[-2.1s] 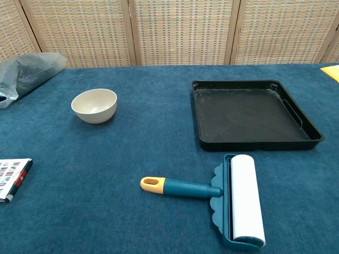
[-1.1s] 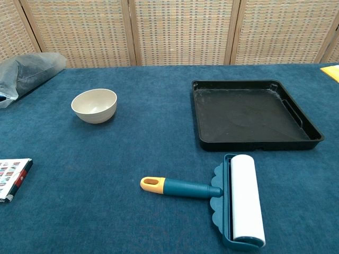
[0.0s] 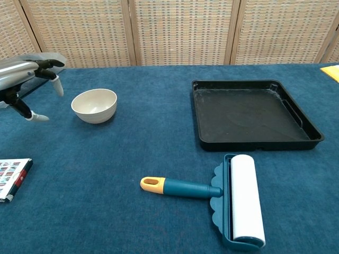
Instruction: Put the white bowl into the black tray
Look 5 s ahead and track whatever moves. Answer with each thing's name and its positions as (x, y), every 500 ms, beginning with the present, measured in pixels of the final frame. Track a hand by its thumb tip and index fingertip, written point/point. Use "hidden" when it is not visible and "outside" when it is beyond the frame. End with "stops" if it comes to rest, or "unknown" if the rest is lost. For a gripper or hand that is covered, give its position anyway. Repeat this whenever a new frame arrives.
white bowl: (94, 106) (94, 106) (94, 106) (96, 105) (102, 103) (123, 95) (155, 94) (168, 103) (166, 109) (161, 116) (161, 117)
left robot hand: (48, 119)/(62, 95) (66, 122)/(77, 102) (77, 121)/(84, 109) (84, 116)/(88, 110) (87, 105)/(91, 103) (107, 90)/(111, 88) (139, 89)/(143, 88) (152, 98)/(156, 96) (143, 110)/(157, 90) (126, 124)/(155, 77) (43, 111)/(66, 47)

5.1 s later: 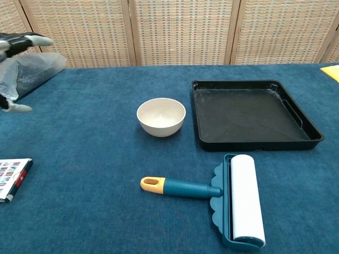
white bowl: (161, 117) (161, 117) (161, 117) (161, 117) (161, 117) (161, 117) (161, 117) (161, 117) (160, 115) (172, 111) (172, 105)
right robot hand: outside outside outside (218, 102)/(199, 67) (180, 127)/(164, 98) (170, 137)/(156, 112) (169, 138)/(159, 116) (170, 137)/(164, 119) (168, 129)/(167, 121) (169, 129)/(172, 122) (169, 124)/(172, 118)

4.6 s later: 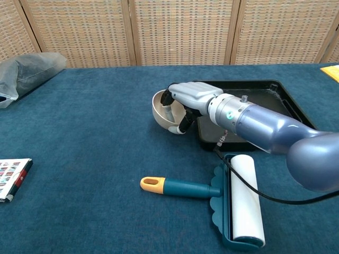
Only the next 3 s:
white bowl: (173, 110) (171, 104) (183, 81) (232, 83) (250, 92) (254, 101) (254, 104)
right robot hand: (169, 129)/(173, 122) (169, 123)/(172, 116) (187, 98)/(190, 92) (234, 102)/(238, 95) (252, 111)/(256, 104) (259, 119)/(259, 110) (262, 120)/(246, 94)

